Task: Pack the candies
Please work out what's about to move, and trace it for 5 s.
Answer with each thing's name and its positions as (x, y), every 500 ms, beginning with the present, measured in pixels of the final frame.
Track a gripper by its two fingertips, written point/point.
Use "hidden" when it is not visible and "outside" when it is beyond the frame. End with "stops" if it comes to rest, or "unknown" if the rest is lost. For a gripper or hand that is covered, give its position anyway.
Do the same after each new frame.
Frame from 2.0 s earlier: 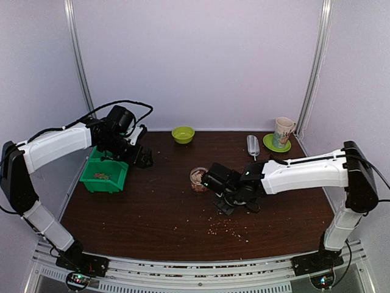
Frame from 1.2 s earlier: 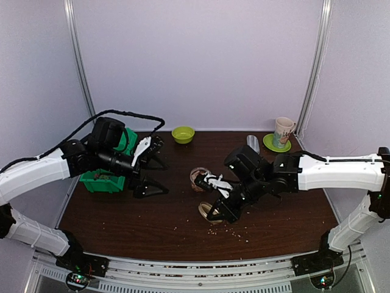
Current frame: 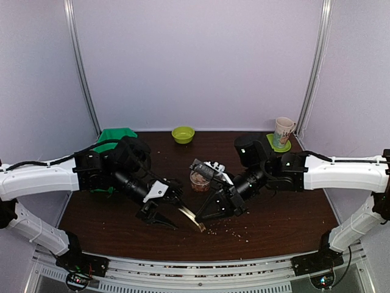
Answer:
gold metal jar lid: (192, 219) (192, 222) (191, 224) (196, 222) (207, 213) (222, 212) (227, 214) (227, 217) stops
robot's left gripper: (186, 209)/(177, 228) (187, 213)/(181, 225) (185, 216)/(182, 222) (185, 218)/(183, 222) (200, 210)/(199, 213) (219, 210)/(220, 211) (218, 212)/(221, 213) (212, 208)/(218, 210) (207, 187)/(217, 191) (179, 161)/(195, 171) (143, 155)/(165, 164)
robot's right gripper: (197, 219)/(197, 219) (197, 221)/(196, 221) (197, 223)/(197, 223) (201, 219)/(200, 217) (227, 185)/(232, 182) (247, 178)/(255, 174) (252, 179)/(261, 175) (252, 179)/(261, 175) (251, 177)/(270, 169) (248, 162)/(268, 158) (236, 168)/(256, 164)

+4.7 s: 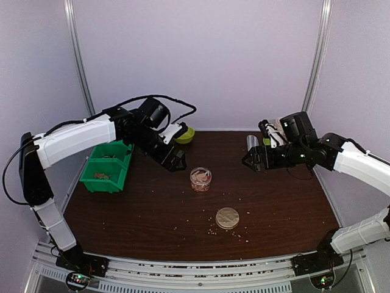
clear jar of candies: (200, 179) (200, 179) (200, 179) (199, 181) (194, 187) (188, 196) stops
robot's left gripper: (166, 157)/(185, 168) (142, 166)/(163, 173) (145, 160)/(166, 166) (144, 156)/(165, 161) stops
robot's right gripper: (243, 161)/(263, 158) (231, 175)/(250, 172) (203, 162)/(221, 164) (190, 165)/(205, 168) (184, 183)/(196, 183) (200, 186)/(215, 180) (222, 207)/(241, 194) (220, 217)/(238, 202) (219, 223)/(237, 208) stops

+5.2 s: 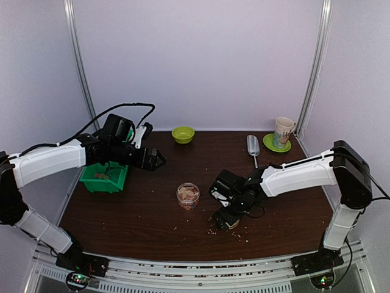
gold metal jar lid: (227, 218) (227, 218) (228, 215) (229, 202) (234, 191) (239, 186) (239, 179) (238, 175) (237, 174) (231, 182) (221, 195)
clear jar of candies: (188, 196) (188, 196) (188, 196) (188, 196) (188, 196) (193, 199) (204, 206) (204, 205) (204, 205) (206, 204) (209, 206)
robot's left gripper: (145, 158)/(165, 162) (145, 158)/(165, 162) (146, 159)/(165, 163) (151, 172)/(170, 174) (167, 186)/(182, 182) (183, 191)/(197, 186) (194, 192)/(207, 192) (182, 191)/(192, 207) (193, 200)/(198, 219) (200, 197)/(204, 216) (205, 200)/(207, 218)
robot's right gripper: (218, 225)/(235, 210) (218, 225)/(235, 211) (220, 224)/(236, 210) (221, 209)/(238, 195) (227, 197)/(245, 183) (232, 193)/(250, 179) (232, 188)/(250, 173) (231, 184)/(249, 168) (231, 182)/(249, 166) (226, 189)/(243, 172) (216, 204)/(229, 186)

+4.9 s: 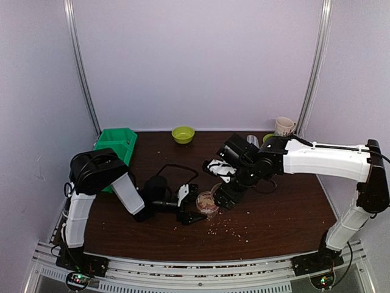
gold metal jar lid: (222, 193) (218, 198) (215, 204) (213, 205) (213, 205) stops
clear jar of candies: (208, 205) (212, 210) (212, 211) (213, 210) (214, 209) stops
robot's right gripper: (217, 204)/(230, 185) (213, 208)/(225, 190) (210, 213)/(222, 195) (206, 214)/(219, 196) (206, 210)/(219, 192) (207, 212)/(219, 194) (207, 211)/(220, 194) (207, 210)/(221, 195) (206, 210)/(224, 194) (212, 211)/(230, 195) (213, 209)/(230, 193)

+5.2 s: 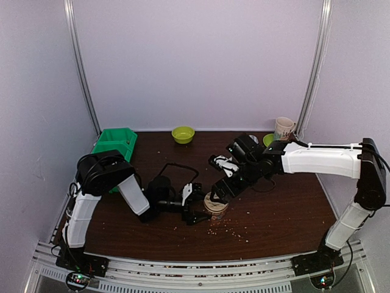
robot's right gripper: (211, 199)/(228, 187) (211, 188)/(222, 182) (211, 191)/(220, 186) (213, 193)/(221, 189) (216, 194)/(221, 191) (222, 195)/(226, 193) (225, 198)/(228, 196) (228, 205)/(231, 203) (227, 196)/(235, 191) (212, 187)/(219, 182) (212, 188)/(218, 185)

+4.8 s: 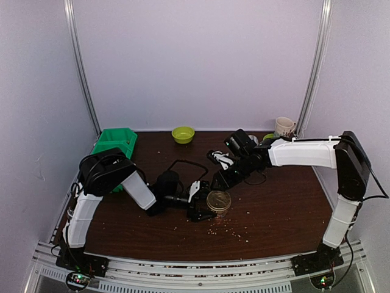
robot's right gripper: (212, 188)/(218, 185) (212, 190)/(219, 187) (213, 190)/(218, 187) (215, 192)/(220, 190) (219, 192)/(223, 190) (224, 194)/(227, 192) (228, 199)/(231, 197) (228, 194)/(235, 191) (215, 184)/(223, 181) (215, 188)/(220, 186) (216, 191)/(221, 189)

